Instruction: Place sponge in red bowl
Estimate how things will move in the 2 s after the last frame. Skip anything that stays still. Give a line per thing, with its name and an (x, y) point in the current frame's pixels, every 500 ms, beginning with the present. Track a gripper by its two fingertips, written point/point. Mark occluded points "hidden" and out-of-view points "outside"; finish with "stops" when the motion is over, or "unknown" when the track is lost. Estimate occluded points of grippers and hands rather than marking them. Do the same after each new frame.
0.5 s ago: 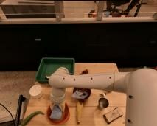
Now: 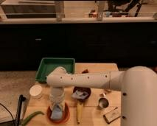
robot's right gripper: (56, 110)/(55, 110) (60, 111)/(52, 110) (65, 110)/(47, 110) (65, 109)/(46, 110) (66, 107)/(46, 107)

